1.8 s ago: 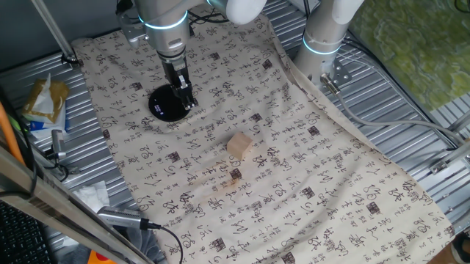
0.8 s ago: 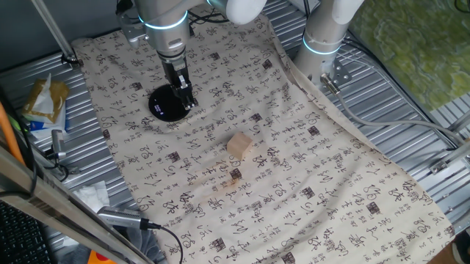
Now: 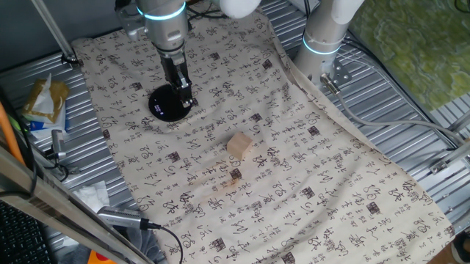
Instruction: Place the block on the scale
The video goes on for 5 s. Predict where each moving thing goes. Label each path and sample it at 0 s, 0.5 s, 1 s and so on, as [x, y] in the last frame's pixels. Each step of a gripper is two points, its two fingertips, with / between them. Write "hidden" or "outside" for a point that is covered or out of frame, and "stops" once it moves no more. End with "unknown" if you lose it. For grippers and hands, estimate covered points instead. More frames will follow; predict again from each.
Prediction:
gripper: [185, 105]/[176, 90] [180, 102]/[178, 98] [178, 100]/[178, 100] [176, 101]/[176, 101] [174, 105]/[174, 105] [176, 113]/[171, 104] [177, 118]/[171, 107] [178, 123]/[171, 109] [179, 129]/[172, 114] [178, 134]/[171, 119] [184, 139]/[178, 123]

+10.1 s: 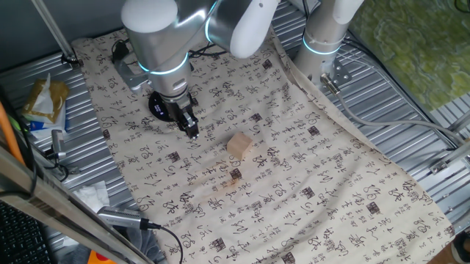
gripper: [191, 137]/[180, 123] [192, 138]/[182, 125] [198, 142]/[188, 128] [208, 143]/[198, 129] [215, 146]/[205, 132] [220, 149]/[209, 134] [227, 151]/[213, 132] [232, 151]/[218, 132] [235, 151]/[221, 132] stops

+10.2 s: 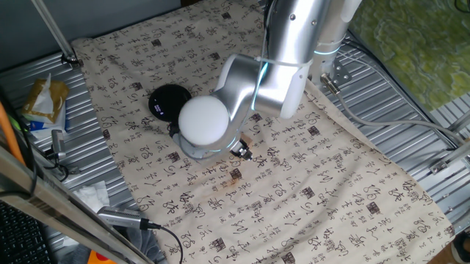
wooden block: [239, 146] [239, 146] [239, 146] [239, 146] [239, 146] [239, 146] [240, 146] [240, 146] [240, 146] [237, 144] [230, 138]
gripper: [245, 154]/[227, 138] [245, 155]/[227, 140] [245, 155]/[227, 139] [245, 155]/[227, 139] [245, 156]/[228, 141] [245, 157]/[228, 141] [245, 157]/[228, 141] [243, 156]/[231, 143] [243, 155]/[230, 143] [242, 153]/[229, 141] [232, 147]/[218, 136]

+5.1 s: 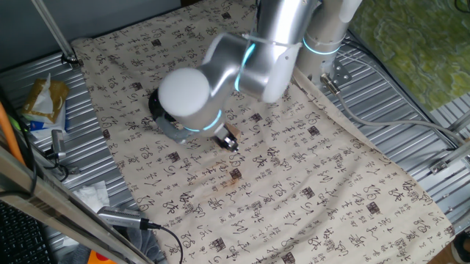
wooden block: [228, 137] [217, 130] [206, 123] [199, 119] stops
gripper: [230, 146]/[216, 134] [219, 135]/[204, 125] [207, 128]/[193, 119] [200, 127]/[185, 118] [201, 127]/[185, 119] [201, 127]/[186, 118] [201, 128]/[186, 118] [200, 128]/[186, 117] [201, 128]/[186, 118] [200, 128]/[186, 118] [196, 122]/[182, 112]

